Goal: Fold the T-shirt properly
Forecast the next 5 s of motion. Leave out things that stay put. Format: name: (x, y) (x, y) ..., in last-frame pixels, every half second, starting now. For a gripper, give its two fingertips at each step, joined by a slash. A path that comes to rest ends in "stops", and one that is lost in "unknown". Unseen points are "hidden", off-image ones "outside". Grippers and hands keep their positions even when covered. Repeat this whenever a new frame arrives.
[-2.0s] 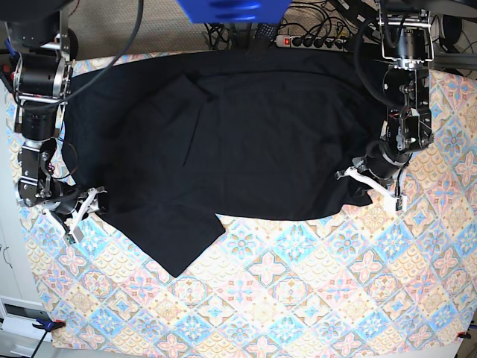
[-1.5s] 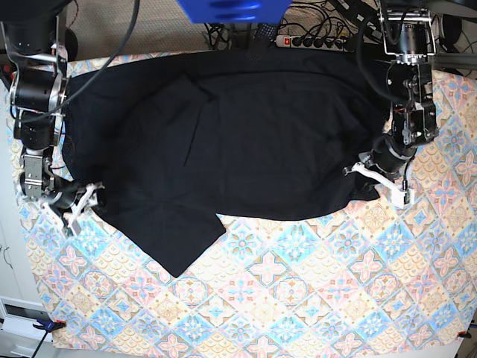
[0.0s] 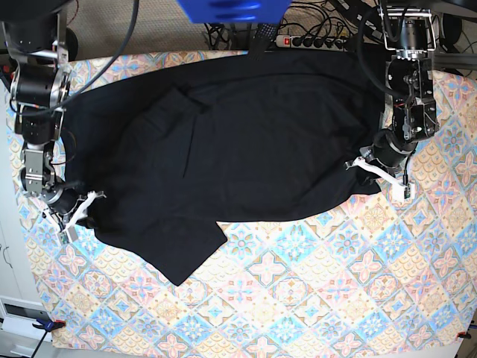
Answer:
black T-shirt: (210, 149) (211, 138) (209, 128) (207, 116) (206, 110) stops
robot's left gripper: (358, 178)/(357, 178) (365, 179)/(364, 179) (368, 153)/(367, 153) (366, 134)/(365, 134) (366, 114)/(365, 114) (373, 105)/(360, 108) (392, 118)/(382, 125) (394, 123)/(384, 131) stops
robot's right gripper: (97, 214)/(96, 214) (79, 184)/(78, 185) (57, 172)/(55, 172) (49, 141)/(48, 142) (55, 123)/(54, 124) (68, 121)/(57, 127) (64, 144)/(48, 151) (100, 182)/(85, 192) (117, 160)/(103, 168) (124, 170)/(112, 176) (123, 171)/(123, 171)

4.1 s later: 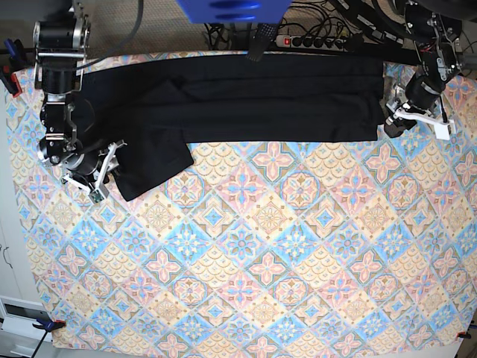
black T-shirt: (206, 109) (206, 109) (206, 108) (210, 105) (215, 101) (215, 101) (215, 101) (215, 101) (215, 101) (227, 104) (242, 108)
robot's left gripper: (394, 125)/(384, 133) (395, 126)/(385, 133) (395, 127)/(385, 134) (395, 127)/(385, 134) (396, 127)/(385, 134) (398, 128)/(388, 135) (405, 128)/(394, 135) (392, 113)/(378, 115) (379, 96)/(365, 96) (361, 95)/(348, 96) (357, 102)/(356, 102)
robot's right gripper: (120, 162)/(106, 170) (120, 172)/(116, 174) (120, 177)/(119, 177) (104, 133)/(103, 134) (92, 85)/(91, 86) (103, 88)/(94, 95) (125, 111)/(117, 119) (141, 97)/(134, 104) (142, 98)/(134, 106) (146, 98)/(138, 105) (146, 98)/(138, 105)

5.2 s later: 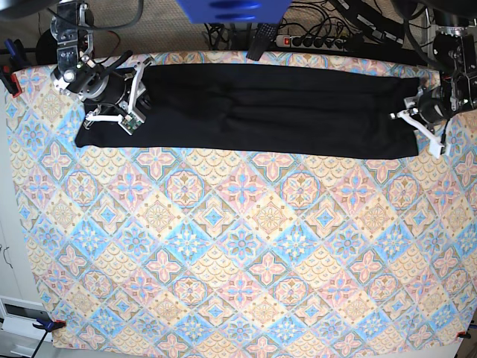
black T-shirt: (250, 110) (273, 118) (248, 116) (237, 115) (239, 115) (241, 116) (241, 116) (241, 116) (241, 116) (222, 124) (199, 134)
robot's left gripper: (395, 119)/(394, 119) (414, 138)/(411, 138) (347, 129)/(344, 129) (306, 124)/(304, 123) (307, 123)/(289, 123) (367, 143)/(348, 143) (374, 137)/(366, 137) stops
robot's right gripper: (147, 98)/(139, 105) (146, 102)/(138, 110) (118, 115)/(109, 121) (101, 125)/(92, 131) (91, 127)/(82, 133) (94, 111)/(84, 117) (117, 90)/(104, 96) (134, 92)/(114, 99) (150, 95)/(131, 102) (154, 97)/(152, 98) (99, 136)/(97, 136)

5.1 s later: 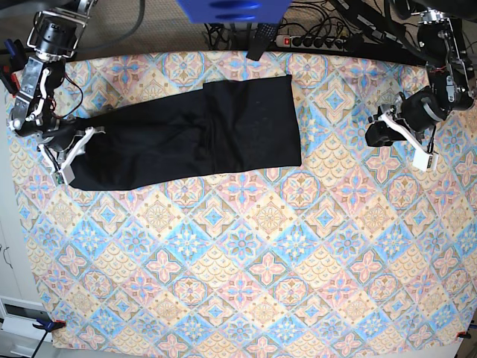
black T-shirt: (193, 136) (222, 139) (236, 138) (244, 138) (242, 141) stops
robot's left gripper: (373, 137)/(365, 137) (359, 117)/(358, 117) (304, 113)/(303, 113) (284, 140)/(284, 140) (309, 132)/(308, 132) (320, 130)/(319, 131) (298, 139)/(297, 139) (306, 136)/(285, 136) (285, 144)/(266, 145) (280, 138)/(262, 141) (268, 148)/(267, 149)
robot's right gripper: (97, 146)/(95, 147) (154, 154)/(152, 156) (206, 137)/(204, 140) (246, 136)/(244, 139) (255, 129)/(248, 154) (262, 128)/(253, 156) (233, 151)/(220, 175) (222, 156)/(208, 179) stops

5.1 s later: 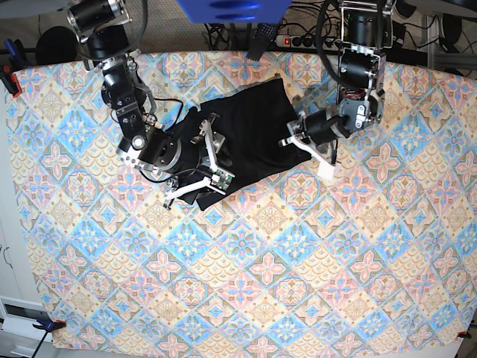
robot's left gripper: (270, 149)/(269, 149) (297, 150)/(296, 150) (294, 143)/(293, 143) (296, 137)/(286, 140) (313, 141)/(303, 143) (310, 120)/(298, 118) (260, 121)/(256, 120) (260, 104)/(255, 102) (261, 103)/(257, 102) (264, 98)/(259, 97) (268, 101)/(263, 99)
robot's right gripper: (220, 157)/(206, 181) (219, 157)/(206, 180) (221, 157)/(208, 180) (206, 141)/(206, 142) (212, 154)/(211, 154) (212, 172)/(211, 173) (204, 190)/(204, 190) (198, 191)/(197, 192) (198, 193)/(197, 193) (215, 170)/(215, 171) (218, 198)/(217, 199)

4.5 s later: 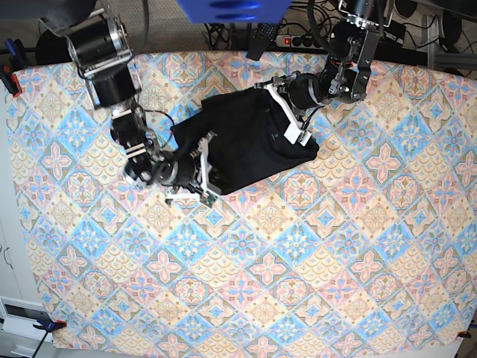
black T-shirt: (244, 138) (247, 139) (247, 139) (246, 138) (238, 136) (230, 134) (227, 133) (226, 133) (222, 138) (217, 145) (218, 148)
robot's left gripper: (264, 100)/(259, 99) (268, 98)/(263, 96) (263, 90)/(258, 87) (274, 89)/(269, 86) (287, 114)/(282, 112) (280, 159)/(275, 157) (256, 184)/(251, 182) (293, 135)/(288, 134) (278, 151)/(273, 149) (248, 183)/(243, 181) (312, 186)/(307, 186)
robot's right gripper: (213, 169)/(213, 169) (217, 196)/(217, 197) (223, 200)/(223, 201) (221, 203)/(221, 204) (197, 173)/(197, 174) (166, 139)/(165, 140) (143, 135)/(143, 136) (145, 150)/(144, 150) (157, 135)/(157, 135) (143, 127)/(143, 128) (203, 121)/(202, 122)

